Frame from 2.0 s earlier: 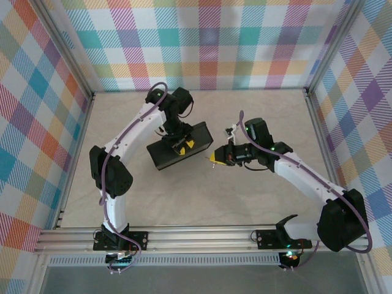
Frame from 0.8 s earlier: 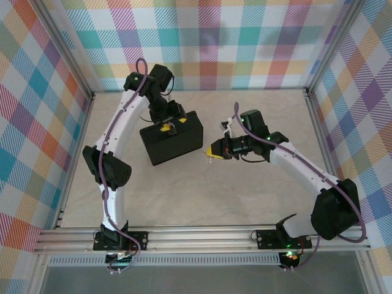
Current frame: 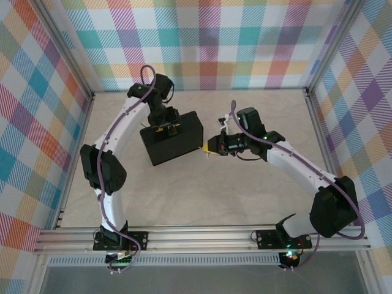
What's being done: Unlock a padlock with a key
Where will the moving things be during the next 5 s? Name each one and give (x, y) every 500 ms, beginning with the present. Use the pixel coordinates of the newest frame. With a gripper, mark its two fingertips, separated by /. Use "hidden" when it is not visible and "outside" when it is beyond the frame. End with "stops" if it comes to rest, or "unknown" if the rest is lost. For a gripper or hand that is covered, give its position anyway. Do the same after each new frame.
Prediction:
black box: (172, 138) (187, 143) (197, 148) stops
small dark padlock: (172, 129) (188, 136) (200, 141) (203, 142) stops
silver keys on a ring: (206, 151) (208, 156) (213, 156) (215, 157) (215, 156) stops
robot's left gripper: (163, 126)/(176, 124) (181, 134)/(194, 129) (194, 137)/(208, 130) (188, 120)/(199, 126) (195, 124)/(196, 136) (199, 120)/(203, 130) (198, 129)/(203, 138) (198, 130)/(203, 139) (195, 123)/(203, 133) (192, 123)/(202, 135) (194, 128)/(204, 139)
robot's right gripper: (205, 146)/(205, 146) (208, 151)/(208, 151) (216, 150)/(216, 150) (216, 152)/(216, 152) (216, 154)/(216, 154) (216, 149)/(216, 149) stops

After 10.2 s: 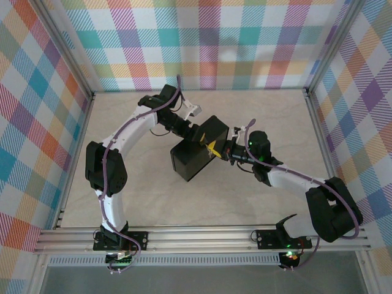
silver keys on a ring: (209, 151) (211, 149) (209, 148) (208, 147) (210, 144) stops
robot's right gripper: (211, 143)/(211, 143) (214, 142)/(214, 142) (211, 141)/(211, 141) (209, 140)/(209, 140) (214, 136)/(214, 136) (211, 133)/(211, 133) (212, 134)/(214, 136) (218, 137)/(220, 139) (214, 139)/(215, 140) stops

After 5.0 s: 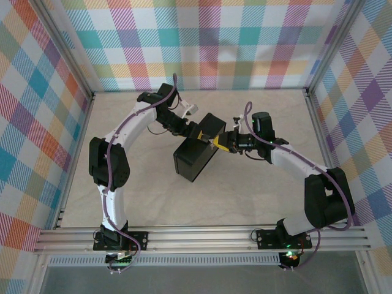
silver keys on a ring: (212, 144) (211, 142) (212, 142) (212, 143) (212, 143) (212, 143) (212, 143) (211, 142) (209, 143) (207, 147) (206, 150)
robot's right gripper: (215, 140)/(217, 142) (214, 139)/(214, 140) (217, 139)/(219, 141) (224, 141)/(229, 137) (219, 141)/(222, 135) (215, 141)/(217, 135) (214, 140)/(215, 136) (214, 139)/(214, 137) (212, 140)/(212, 140) (208, 142)/(208, 142) (207, 141)/(207, 141)

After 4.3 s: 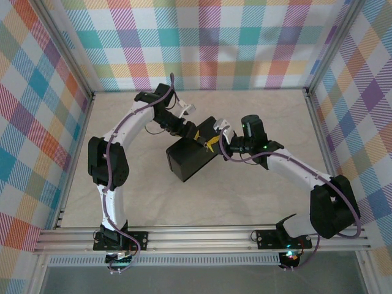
robot's left gripper: (190, 135)/(197, 138) (190, 132)/(198, 136) (191, 132)/(199, 136) (191, 132)/(199, 135) (189, 128)/(198, 131) (188, 127)/(197, 130) (188, 127)/(197, 130) (188, 126)/(196, 129) (188, 127)/(196, 130) (186, 125)/(195, 128) (185, 123)/(194, 126)
robot's right gripper: (209, 142)/(209, 142) (207, 142)/(207, 142) (210, 146)/(213, 143) (212, 149)/(216, 143) (205, 152)/(208, 145) (206, 150)/(208, 144) (206, 145)/(207, 143) (207, 144)/(208, 143) (210, 141)/(210, 141) (216, 139)/(222, 141) (205, 135)/(224, 127)

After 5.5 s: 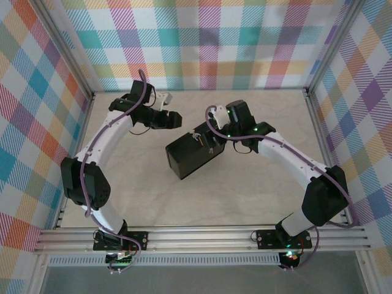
black box: (195, 148) (195, 148) (195, 148) (195, 148) (197, 146) (203, 140) (208, 134) (203, 127) (202, 129) (203, 131) (205, 131)
small dark padlock: (200, 138) (200, 138) (200, 138) (200, 138) (203, 136) (207, 130) (210, 123) (206, 117) (206, 119) stops
silver keys on a ring: (211, 148) (211, 147) (211, 147) (211, 147) (213, 145) (217, 137) (218, 129) (215, 123) (215, 124) (216, 126) (217, 127)
robot's left gripper: (169, 121)/(180, 123) (167, 127)/(178, 129) (168, 128)/(179, 130) (170, 129)/(181, 131) (176, 135)/(186, 137) (185, 140)/(195, 143) (198, 149)/(206, 152) (201, 150)/(208, 153) (184, 125)/(196, 128) (188, 131)/(198, 134) (196, 133)/(201, 134)
robot's right gripper: (204, 136)/(219, 125) (207, 138)/(217, 129) (205, 140)/(215, 130) (207, 139)/(215, 130) (210, 135)/(215, 131) (216, 129)/(221, 126) (216, 124)/(221, 123) (211, 116)/(216, 116) (211, 119)/(215, 119) stops

